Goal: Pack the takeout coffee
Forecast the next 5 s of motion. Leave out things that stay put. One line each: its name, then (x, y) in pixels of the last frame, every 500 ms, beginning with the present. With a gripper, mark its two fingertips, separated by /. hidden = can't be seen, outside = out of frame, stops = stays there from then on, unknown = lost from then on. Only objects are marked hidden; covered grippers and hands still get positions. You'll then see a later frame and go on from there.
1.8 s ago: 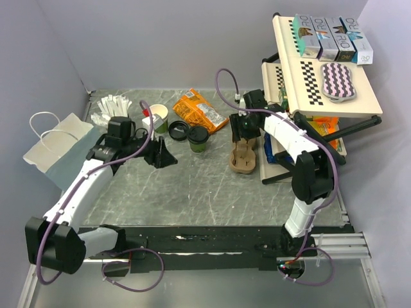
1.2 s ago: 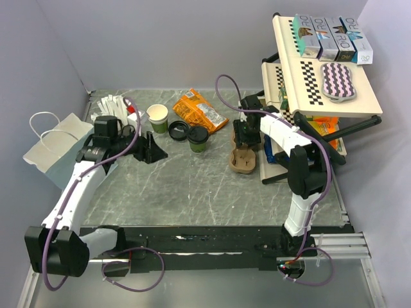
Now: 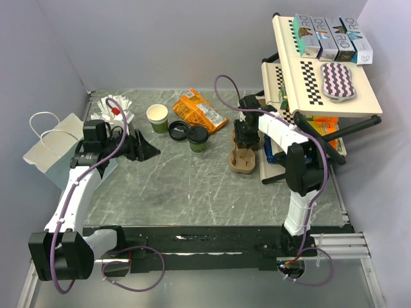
brown cardboard cup carrier: (243, 150) (243, 149) (243, 143) (237, 135) (231, 132) (227, 131) stops
robot's left gripper: (151, 148)/(159, 151) (150, 149)/(159, 151) (151, 149)/(160, 151) (124, 118)/(139, 128) (32, 98)/(65, 102) (7, 126)/(33, 125) (28, 141)/(48, 140) (34, 142)/(56, 141) (25, 142)/(45, 141) (30, 147)/(46, 146) (39, 149)/(45, 148)
robot's right gripper: (239, 148)/(247, 147) (239, 149)/(247, 148) (240, 141)/(247, 140) (231, 136)/(237, 134) (224, 134)/(229, 132) stops

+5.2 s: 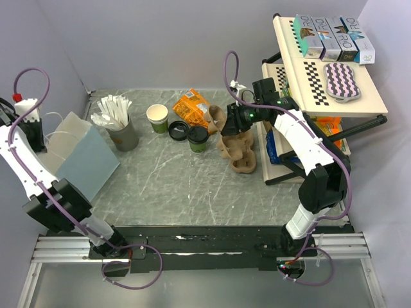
light blue paper bag: (76, 157) (89, 157) (115, 154) (133, 150) (136, 152) (147, 152) (151, 159) (150, 157) (152, 159) (154, 161) (155, 157)
brown cardboard cup carrier: (225, 132) (222, 134) (220, 128) (212, 112) (195, 112) (180, 121) (164, 134) (153, 147) (156, 149) (161, 148) (162, 152)
robot's left gripper: (46, 150)/(46, 150) (64, 157)/(64, 157) (91, 145)/(91, 145) (114, 141)/(114, 141) (111, 131)/(111, 131) (122, 144)/(122, 144) (126, 142)/(126, 142) (127, 143)/(127, 143) (126, 147)/(126, 147) stops
robot's right gripper: (222, 134)/(226, 131) (219, 137)/(222, 135) (221, 131)/(224, 128) (212, 117)/(215, 111) (193, 117)/(196, 109) (184, 126)/(185, 116) (169, 138)/(170, 128) (157, 156)/(156, 146) (156, 153)/(157, 143) (166, 148)/(167, 138) (165, 154)/(166, 144)

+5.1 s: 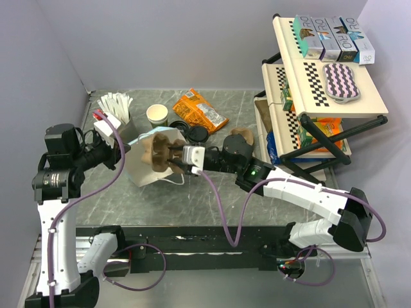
light blue paper bag: (155, 156) (156, 158) (157, 165) (158, 167) (159, 168) (161, 170) (165, 172) (172, 174) (176, 179) (177, 183) (178, 184)
brown cardboard cup carrier: (162, 153) (161, 156) (156, 157) (157, 155) (160, 159) (163, 169) (165, 173) (168, 177) (174, 182) (178, 187) (179, 187)
robot's left gripper: (130, 146)/(130, 146) (134, 148)/(134, 148) (136, 154)/(136, 154) (137, 156)/(137, 156) (137, 157)/(137, 157) (139, 159)/(139, 159) (143, 164)/(143, 164) (147, 163)/(147, 163) (151, 166)/(151, 166) (150, 171)/(150, 171) (149, 171)/(149, 171)
robot's right gripper: (167, 158)/(168, 149) (168, 165)/(167, 156) (164, 161)/(163, 151) (164, 164)/(163, 155) (168, 160)/(167, 151) (169, 170)/(167, 162) (174, 172)/(170, 164) (178, 178)/(173, 171) (179, 179)/(175, 172) (181, 186)/(178, 179) (181, 185)/(178, 178)

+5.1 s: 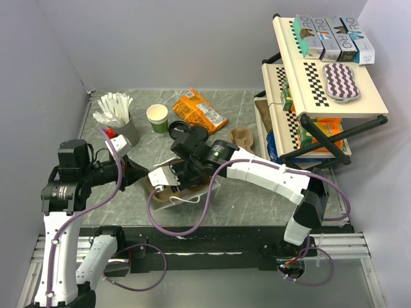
light blue paper bag: (178, 184) (180, 181) (182, 179) (186, 178) (186, 177) (186, 175) (186, 174) (188, 174) (189, 174) (188, 176) (185, 176)
brown cardboard cup carrier: (179, 187) (181, 184) (183, 181) (187, 180) (187, 179) hidden hidden (191, 177) (192, 178) hidden hidden
robot's left gripper: (149, 171)/(149, 171) (151, 171)/(151, 171) (155, 167)/(155, 167) (156, 162)/(160, 168) (144, 153)/(158, 164) (141, 161)/(149, 162) (147, 161)/(148, 161) (153, 162)/(153, 162) (155, 165)/(155, 165) stops
robot's right gripper: (181, 184)/(178, 177) (187, 181)/(183, 174) (189, 183)/(185, 177) (190, 183)/(187, 177) (189, 181)/(186, 174) (188, 178)/(187, 171) (190, 177)/(189, 170) (196, 183)/(194, 176) (196, 183)/(195, 176) (197, 184)/(196, 178) (198, 189)/(196, 173)

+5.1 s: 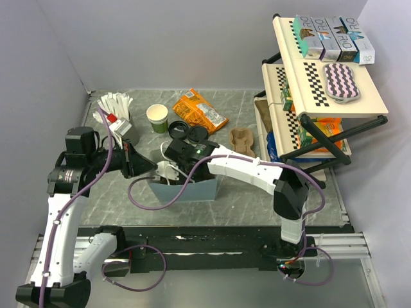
light blue paper bag: (184, 176) (182, 183) (183, 184) (187, 193) (187, 197) (187, 198) (183, 186) (178, 173) (172, 174) (177, 186) (178, 195)
brown cardboard cup carrier: hidden hidden hidden hidden (191, 207) (191, 207) (183, 191) (175, 175) (170, 177) (181, 187) (183, 202)
robot's left gripper: (157, 166)/(157, 166) (151, 150)/(159, 158) (147, 135)/(157, 148) (151, 145)/(159, 157) (162, 144)/(167, 156) (160, 163)/(164, 177) (167, 167)/(168, 169) (161, 154)/(161, 154) (154, 161)/(154, 161) (158, 169)/(158, 169) (164, 177)/(164, 177)
robot's right gripper: (196, 188)/(195, 172) (194, 188)/(192, 166) (194, 182)/(192, 158) (189, 170)/(188, 143) (187, 159)/(190, 130) (200, 166)/(201, 143) (198, 165)/(197, 161) (191, 151)/(191, 151) (179, 150)/(179, 150) (185, 163)/(186, 145) (200, 151)/(207, 131)

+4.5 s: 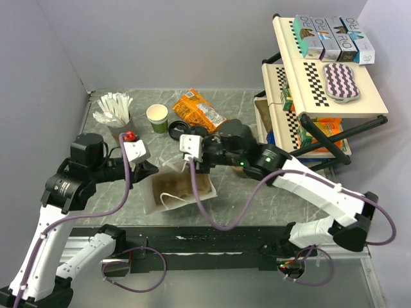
light blue paper bag: (177, 186) (178, 196) (173, 177) (162, 170) (168, 173) (162, 173) (151, 173) (148, 173) (150, 173) (152, 175) (153, 176)
brown cardboard cup carrier: (181, 187) (183, 202) (172, 181) (156, 172) (159, 170) (166, 185) hidden hidden hidden hidden hidden
robot's left gripper: (159, 169)/(159, 169) (164, 175)/(164, 175) (146, 149)/(146, 149) (146, 176)/(146, 176) (147, 175)/(147, 175) (138, 159)/(138, 159) (122, 153)/(137, 168) (124, 146)/(136, 152) (136, 154)/(136, 154) (140, 154)/(140, 154) (141, 151)/(141, 151)
robot's right gripper: (186, 163)/(187, 144) (200, 151)/(207, 131) (197, 140)/(204, 121) (198, 140)/(205, 122) (199, 145)/(206, 128) (199, 134)/(204, 115) (195, 131)/(199, 115) (198, 139)/(203, 125) (188, 154)/(185, 132) (178, 168)/(170, 150) (168, 166)/(168, 166)

